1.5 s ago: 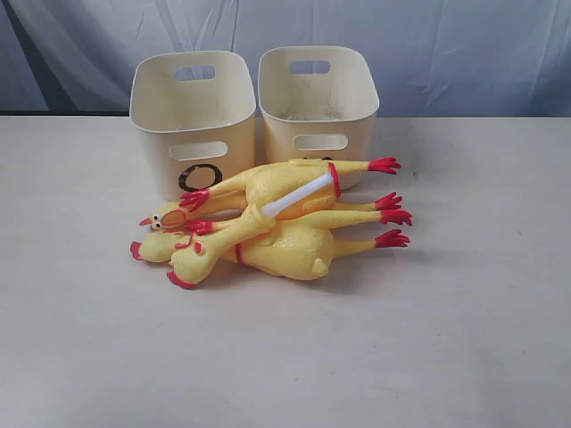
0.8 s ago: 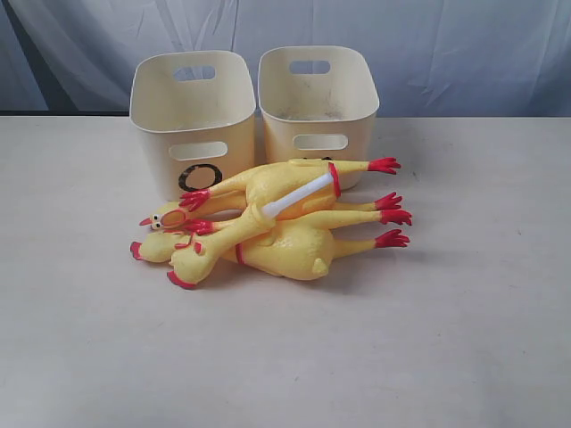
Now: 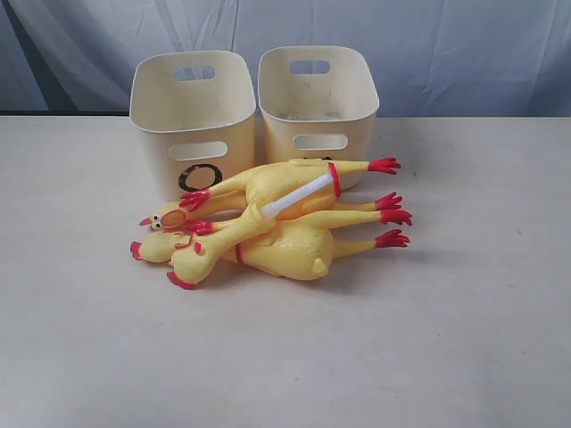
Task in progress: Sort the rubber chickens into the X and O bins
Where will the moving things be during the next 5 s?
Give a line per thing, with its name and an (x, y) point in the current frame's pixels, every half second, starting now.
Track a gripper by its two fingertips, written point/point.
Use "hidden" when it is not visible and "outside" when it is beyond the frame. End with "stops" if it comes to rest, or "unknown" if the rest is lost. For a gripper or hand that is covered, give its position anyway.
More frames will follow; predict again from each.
robot's right gripper: outside outside outside outside outside (434, 201)/(434, 201) (317, 194)/(318, 194) (288, 201)/(330, 214) (281, 183)/(323, 197) (289, 183)/(318, 193) (292, 184)/(314, 192)

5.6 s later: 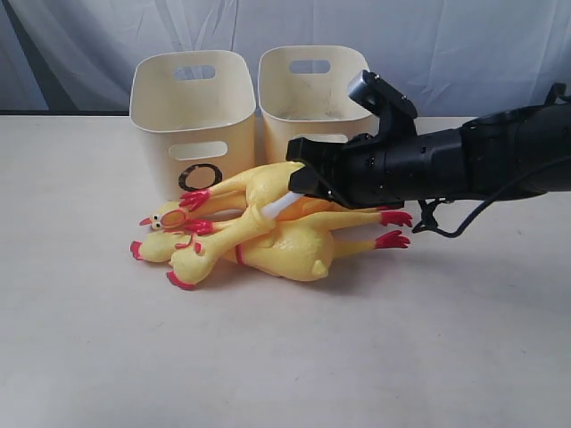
rubber chicken head with white tube: (232, 235) (218, 209) (195, 175) (202, 139) (267, 95) (319, 52) (331, 51) (319, 74) (306, 96) (326, 116) (330, 118)
robot's right gripper: (291, 185)/(300, 188) (281, 151)/(290, 155) (273, 108)/(282, 114) (285, 62)/(295, 69) (352, 40)/(363, 44) outside outside (344, 18)/(355, 18) (326, 40)/(336, 40) (305, 24)/(352, 20) outside

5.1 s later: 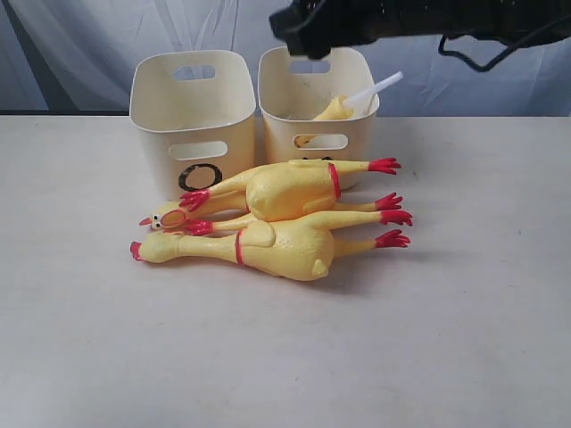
headless rubber chicken body: (272, 193) (272, 193) (272, 193) (272, 193) (272, 193) (272, 193) (269, 194) (254, 196) (243, 202) (242, 185) (245, 151)
whole rubber chicken: (274, 246) (274, 246) (274, 246) (274, 246) (274, 246) (274, 246) (274, 246) (273, 248) (270, 256) (269, 267) (269, 267)
whole rubber chicken: (277, 191) (277, 191) (277, 191) (277, 191) (277, 191) (277, 191) (275, 192) (267, 196) (263, 208) stops
robot's right gripper: (277, 26)/(320, 0) (273, 146)/(273, 145) (291, 160)/(291, 160) (335, 169)/(336, 169) (317, 180)/(357, 177) (302, 166)/(341, 169) (293, 168)/(328, 176) (301, 175)/(306, 177) (283, 180)/(288, 181) (271, 144)/(275, 145) (271, 114)/(275, 115)

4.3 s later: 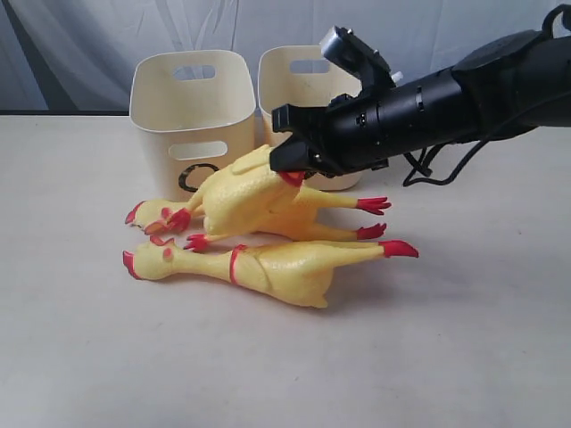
headless rubber chicken body: (241, 196) (244, 162) (248, 128) (271, 98) (304, 70) (321, 62) (300, 102) (297, 113) stops
robot's right gripper: (271, 162)/(275, 163) (271, 122)/(275, 123) (273, 91)/(277, 92) outside outside (326, 16)/(329, 17) (293, 54)/(319, 60) (287, 4)/(313, 0) (336, 8)/(336, 8) (377, 36)/(377, 36) (429, 98)/(430, 98)

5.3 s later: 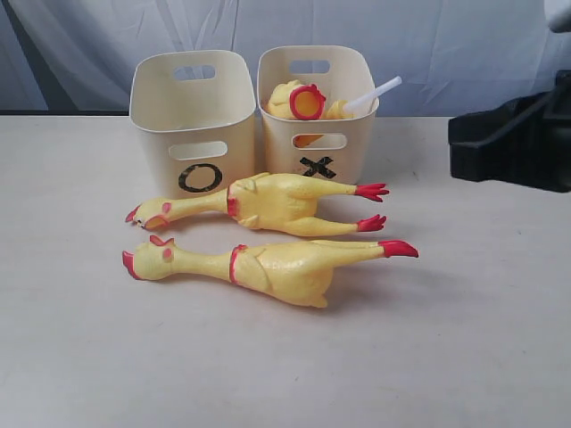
whole rubber chicken: (269, 267) (269, 267) (269, 267) (269, 267) (271, 259) (280, 272) (269, 225) (235, 105) (171, 17) (157, 53) (160, 99)
robot's left gripper: outside (58, 163)/(59, 164) (150, 215)/(160, 264) (188, 230)/(184, 276) (192, 241)/(185, 284) (194, 259)/(190, 277) (201, 254)/(199, 272) (181, 172)/(189, 187) (137, 92)/(152, 96) (126, 121)/(141, 122) (125, 145)/(140, 145)
robot's right gripper: (453, 130)/(453, 130) (457, 137)/(457, 137) (457, 137)/(457, 137) (455, 139)/(455, 139) (454, 139)/(454, 139) (454, 139)/(454, 139) (454, 139)/(454, 139) (460, 132)/(460, 132) (481, 113)/(481, 113) stops

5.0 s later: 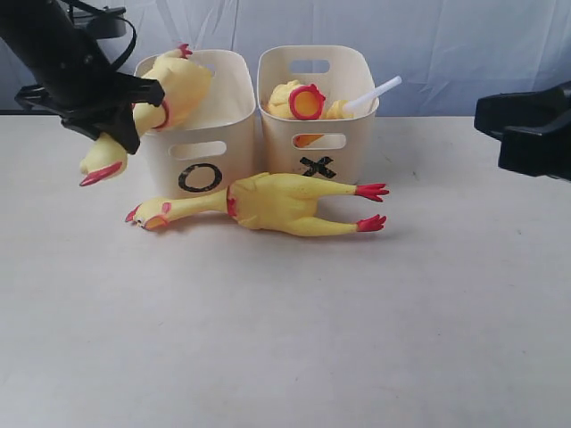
whole rubber chicken: (161, 103) (152, 98) (158, 106) (165, 113) (172, 123) (178, 131) stops
robot's left gripper: (122, 147)/(137, 147) (115, 131)/(130, 131) (119, 125)/(141, 125) (121, 130)/(137, 130) (110, 88)/(152, 89) outside (39, 33)/(59, 41) (90, 170)/(102, 187) (162, 222)/(165, 241) (184, 213)/(184, 252) (167, 198)/(168, 237)

